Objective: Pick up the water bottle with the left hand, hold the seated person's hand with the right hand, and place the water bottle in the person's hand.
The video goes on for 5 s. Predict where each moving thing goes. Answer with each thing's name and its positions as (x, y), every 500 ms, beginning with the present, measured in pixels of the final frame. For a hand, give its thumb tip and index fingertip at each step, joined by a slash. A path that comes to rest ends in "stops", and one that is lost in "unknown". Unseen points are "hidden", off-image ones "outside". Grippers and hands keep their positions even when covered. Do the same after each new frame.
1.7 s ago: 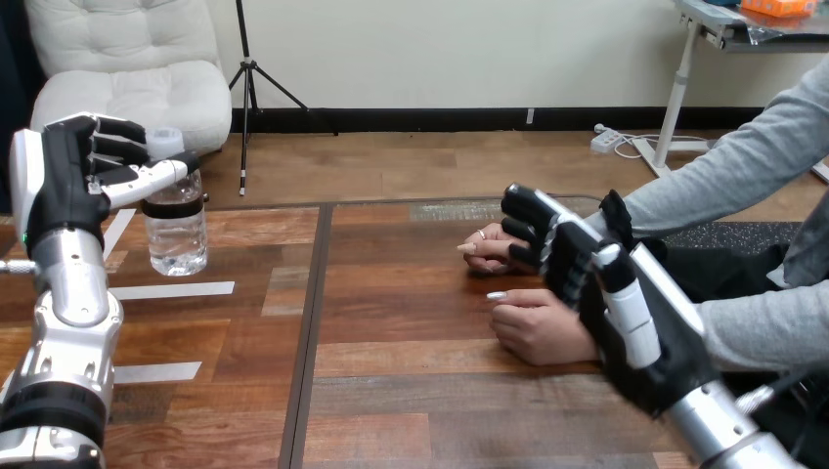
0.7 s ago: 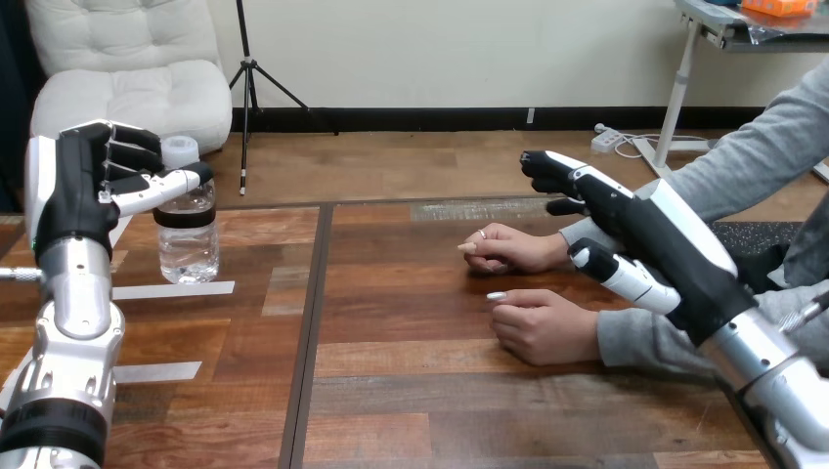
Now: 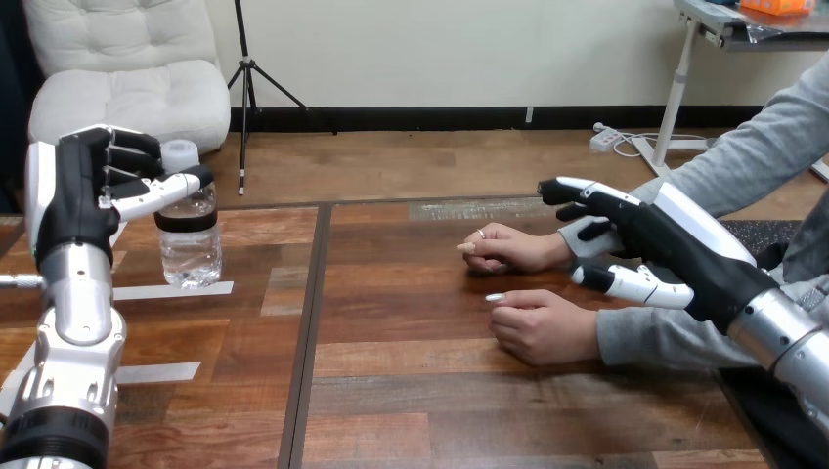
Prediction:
right robot hand: (575, 275)/(540, 188) (565, 291)/(542, 206) (554, 307)/(544, 224) (554, 319)/(547, 237) (556, 331)/(550, 248) (559, 344)/(550, 257) (568, 362)/(556, 272) (584, 373)/(564, 284) (595, 371)/(576, 283) (606, 367)/(589, 279) (617, 367)/(601, 281)

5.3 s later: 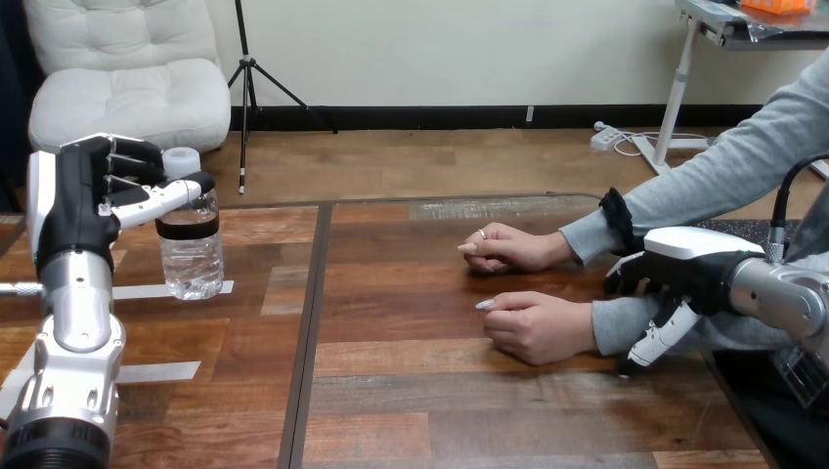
right robot hand: (620, 372)/(606, 285) (620, 378)/(611, 290) (611, 378)/(605, 290) (593, 380)/(592, 289) (579, 380)/(577, 286) (580, 381)/(572, 285) (590, 380)/(574, 284) (601, 380)/(578, 284) (606, 378)/(579, 284) (607, 374)/(581, 284) (602, 364)/(582, 284)
person's left hand: (478, 306)/(490, 328) (474, 308)/(487, 330) (472, 309)/(486, 330) (469, 313)/(485, 332) (463, 320)/(478, 337) (459, 322)/(475, 338) stops

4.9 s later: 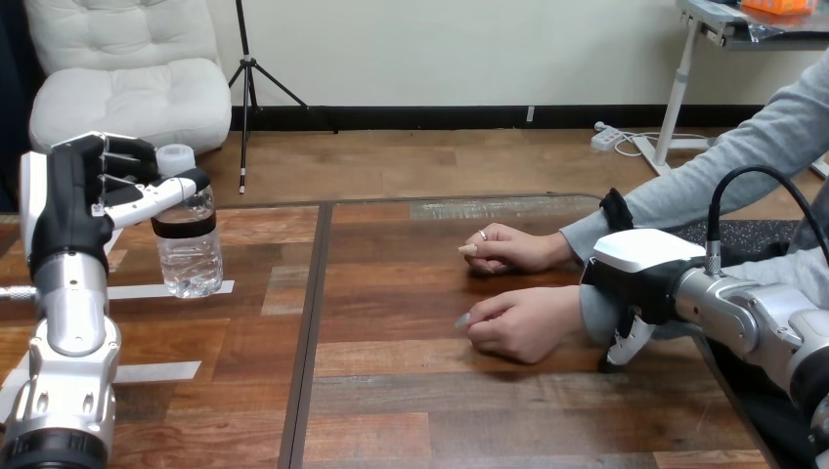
clear water bottle with black band: (185, 225) (185, 226) (185, 227) (186, 227) (188, 228) (188, 234) (194, 238) (202, 240) (208, 240) (217, 242) (235, 246)
left robot hand: (207, 178)/(158, 152) (207, 178)/(158, 152) (207, 179)/(158, 153) (207, 179)/(158, 153) (208, 180)/(159, 154) (210, 187)/(161, 161) (216, 193)/(169, 167) (224, 194)/(176, 168) (230, 194)/(181, 168) (238, 196)/(191, 170) (254, 200)/(208, 175)
right robot hand: (604, 367)/(582, 284) (596, 355)/(581, 283) (588, 343)/(580, 281) (585, 339)/(579, 279) (585, 335)/(578, 275) (582, 326)/(577, 267) (579, 315)/(576, 256) (576, 305)/(576, 244) (577, 290)/(577, 229) (576, 281)/(578, 217) (573, 280)/(575, 215)
person's left hand: (456, 324)/(473, 338) (455, 319)/(470, 336) (454, 313)/(468, 333) (451, 311)/(467, 331) (450, 308)/(464, 327) (447, 292)/(459, 314) (444, 270)/(437, 302) (442, 248)/(425, 293) (446, 226)/(425, 275) (448, 215)/(423, 259) (443, 216)/(418, 259)

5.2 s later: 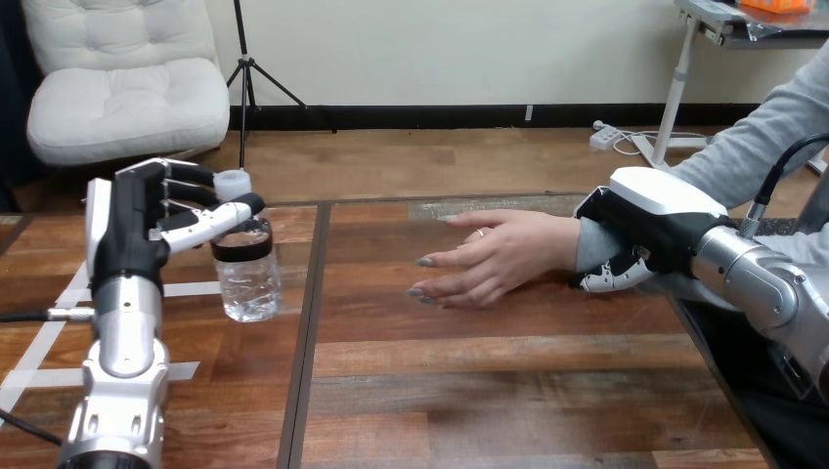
clear water bottle with black band: (244, 247) (258, 247) (281, 247) (297, 252) (313, 247) (333, 238) (353, 230) (375, 222) (392, 214) (408, 207) (424, 200)
left robot hand: (260, 202)/(215, 178) (276, 202)/(232, 179) (294, 205)/(251, 183) (311, 208)/(270, 187) (328, 200)/(287, 181) (347, 189)/(306, 169) (370, 178)/(328, 159) (394, 171)/(353, 151) (412, 164)/(370, 142) (428, 157)/(386, 133) (445, 149)/(402, 125)

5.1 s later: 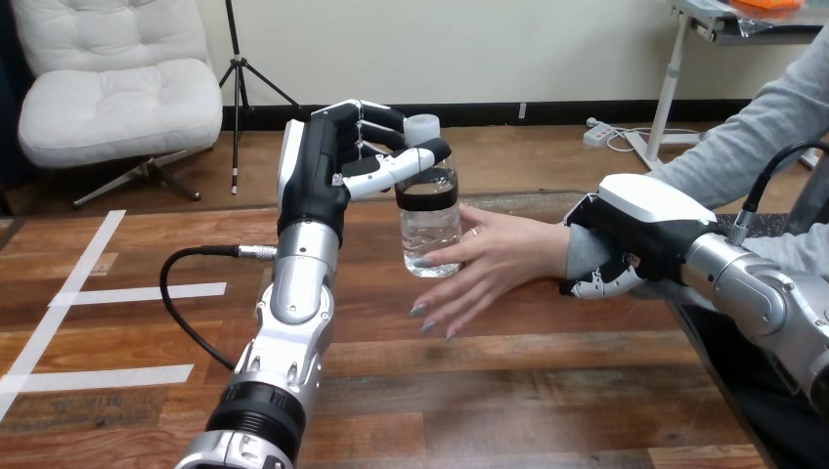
clear water bottle with black band: (427, 198) (438, 198) (442, 200) (442, 202) (443, 210) (445, 218) (446, 224) (448, 226) (450, 228) (453, 224) (456, 218)
left robot hand: (448, 148)/(405, 123) (458, 145)/(417, 121) (461, 146)/(420, 122) (461, 148)/(420, 124) (462, 158)/(420, 133) (462, 167)/(421, 142) (462, 173)/(421, 148) (461, 175)/(422, 150) (460, 177)/(422, 151) (467, 183)/(429, 148) (472, 176)/(429, 142)
person's left hand: (451, 205)/(418, 260) (458, 204)/(427, 255) (460, 208)/(431, 257) (460, 212)/(428, 260) (462, 217)/(425, 262) (463, 222)/(423, 265) (464, 225)/(421, 267) stops

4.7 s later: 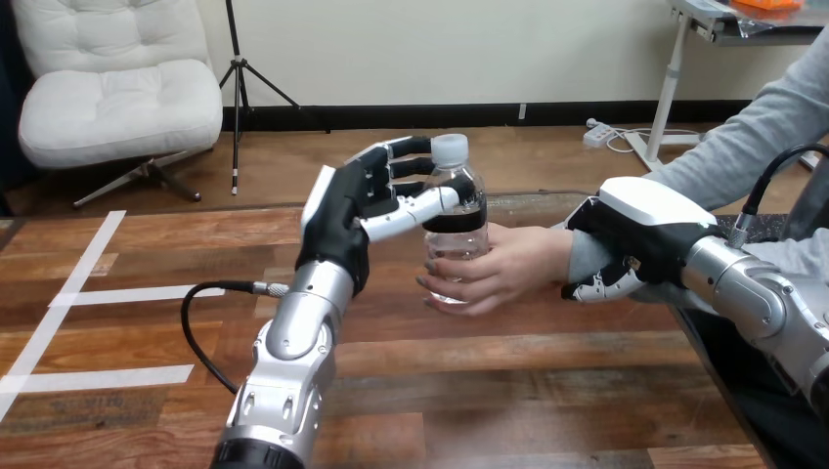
clear water bottle with black band: (455, 220) (457, 216) (455, 218) (455, 218) (455, 220) (455, 228) (458, 238) (459, 250) (460, 255) (459, 257) (465, 266)
left robot hand: (471, 187)/(433, 145) (473, 170)/(426, 140) (438, 133)/(418, 131) (417, 123)/(410, 137) (400, 120)/(399, 142) (386, 119)/(385, 143) (381, 121)/(382, 144) (382, 122)/(386, 138) (379, 124)/(386, 139) (359, 120)/(368, 130) (302, 117)/(323, 116)
right robot hand: (563, 293)/(566, 228) (563, 291)/(567, 228) (563, 291)/(567, 228) (563, 291)/(567, 228) (563, 295)/(567, 228) (555, 305)/(561, 231) (538, 311)/(550, 242) (529, 308)/(545, 251) (522, 299)/(535, 246) (521, 259)/(531, 208) (549, 202)/(547, 156)
person's left hand: (469, 225)/(426, 264) (470, 225)/(427, 259) (469, 225)/(426, 262) (469, 225)/(426, 262) (469, 225)/(426, 264) (469, 229)/(427, 271) (472, 239)/(432, 278) (476, 257)/(436, 289) (477, 262)/(435, 294) (478, 266)/(436, 297) (482, 274)/(441, 301)

